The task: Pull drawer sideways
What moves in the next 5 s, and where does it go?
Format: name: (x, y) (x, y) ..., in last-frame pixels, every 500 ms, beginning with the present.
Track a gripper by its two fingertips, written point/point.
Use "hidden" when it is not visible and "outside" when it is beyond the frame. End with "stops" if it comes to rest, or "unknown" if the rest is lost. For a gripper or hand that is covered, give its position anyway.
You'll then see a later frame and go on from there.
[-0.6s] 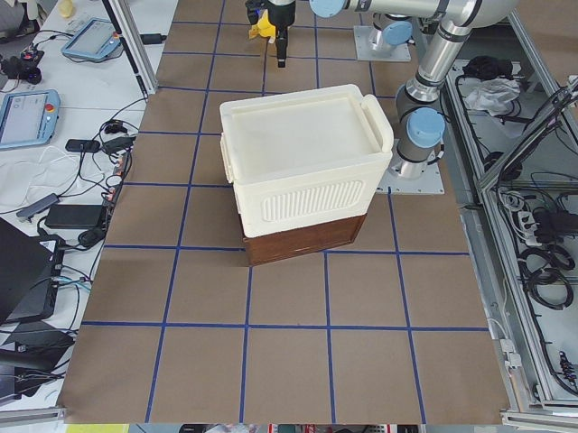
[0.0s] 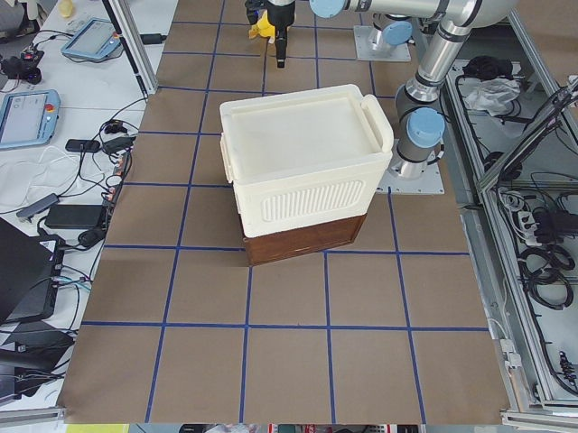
black robot gripper: (281, 68)/(281, 63) (281, 71)/(281, 66) (281, 74)/(280, 69) (281, 82)/(281, 76) (282, 103)/(285, 96) (283, 126)/(288, 120) (285, 151)/(290, 145) (286, 159)/(290, 154) (286, 165)/(289, 160) stops

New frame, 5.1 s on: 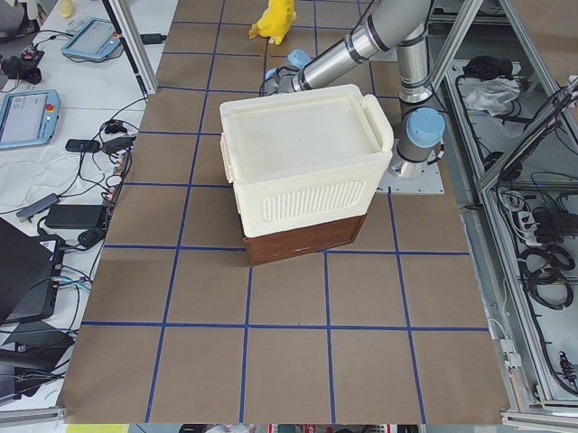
black robot gripper: (286, 166)/(289, 161) (285, 161)/(288, 157) (284, 156)/(287, 152) (284, 152)/(286, 147) (284, 148)/(287, 143) (284, 144)/(287, 139) (284, 133)/(285, 129) (284, 114)/(281, 110) (284, 95)/(277, 91) (286, 77)/(283, 74) (287, 66)/(287, 62)

